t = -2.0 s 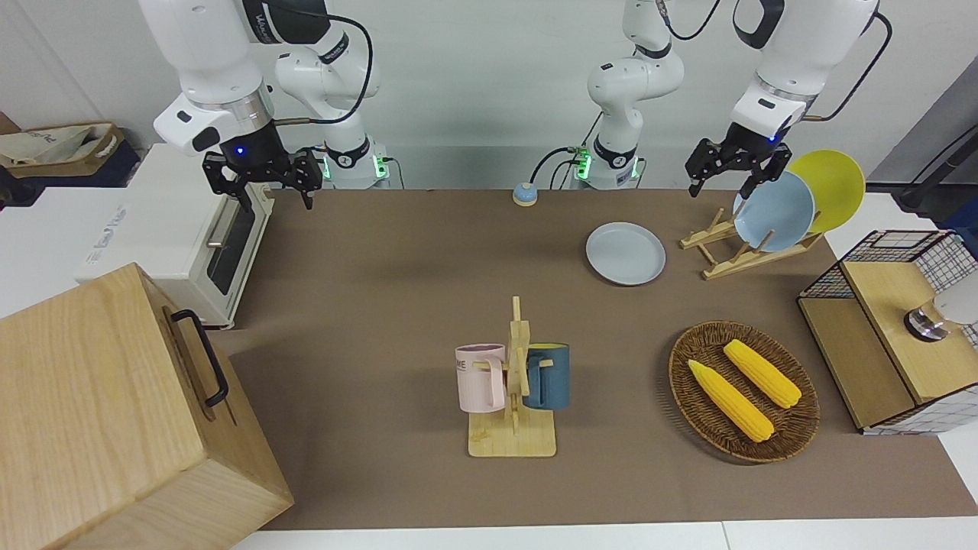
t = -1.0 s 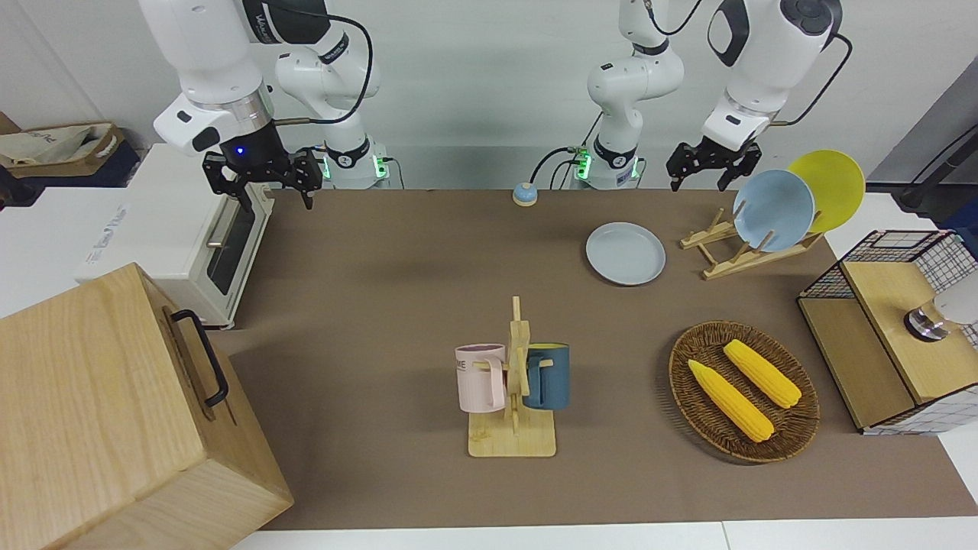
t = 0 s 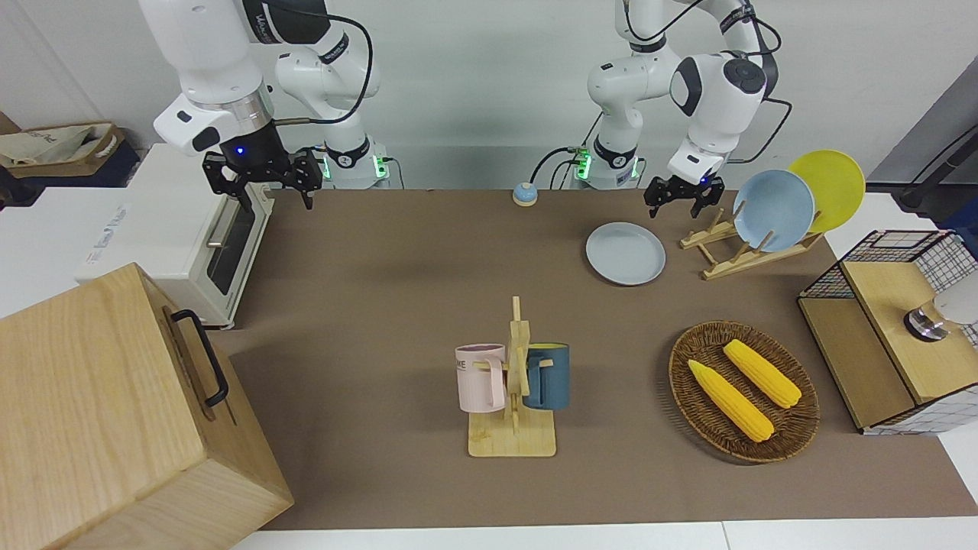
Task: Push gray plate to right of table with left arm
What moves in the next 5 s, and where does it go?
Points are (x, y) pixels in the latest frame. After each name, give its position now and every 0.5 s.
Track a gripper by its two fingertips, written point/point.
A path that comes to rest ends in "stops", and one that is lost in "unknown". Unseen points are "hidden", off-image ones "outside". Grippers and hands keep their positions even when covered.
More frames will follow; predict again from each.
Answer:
gray plate: (625, 254) (625, 254) (625, 254) (625, 254) (625, 254) (619, 254) (614, 253) (588, 258) (541, 261) (504, 261) (471, 261)
robot's left gripper: (652, 214)/(691, 214) (647, 223)/(684, 223) (642, 236)/(678, 235) (635, 246)/(671, 246) (635, 248)/(670, 248) (648, 252)/(655, 252) (651, 253)/(651, 253) (621, 259)/(621, 259) (573, 260)/(573, 260) (539, 259)/(539, 259) (506, 256)/(506, 256)

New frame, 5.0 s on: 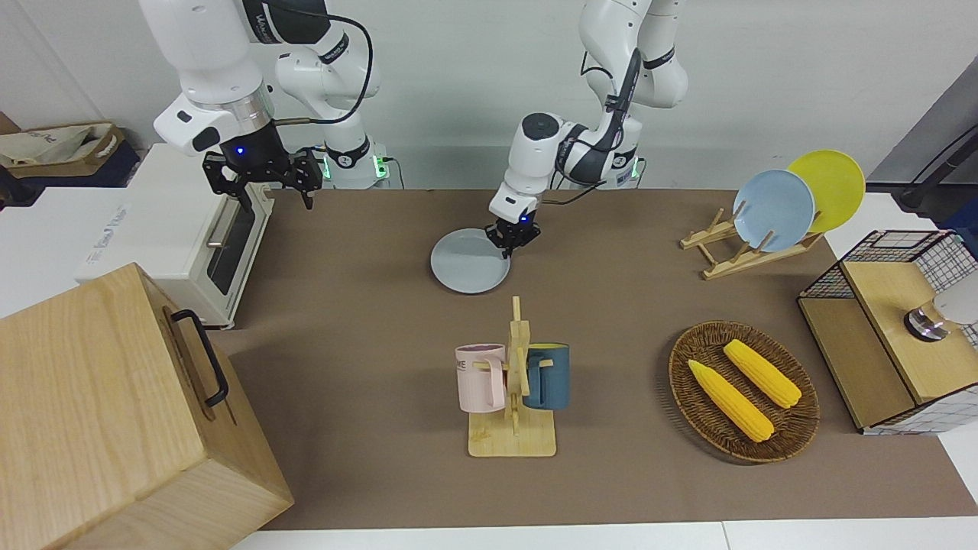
gray plate: (471, 261) (431, 264) (400, 268) (386, 273) stops
robot's left gripper: (506, 256)/(506, 256) (467, 257)/(468, 257) (435, 260)/(436, 260) (419, 265)/(422, 265) (404, 265)/(435, 261) (407, 269)/(443, 264) (437, 276)/(475, 272) (495, 267)/(535, 263) (565, 252)/(607, 248) (631, 224)/(675, 223) (691, 204)/(736, 207)

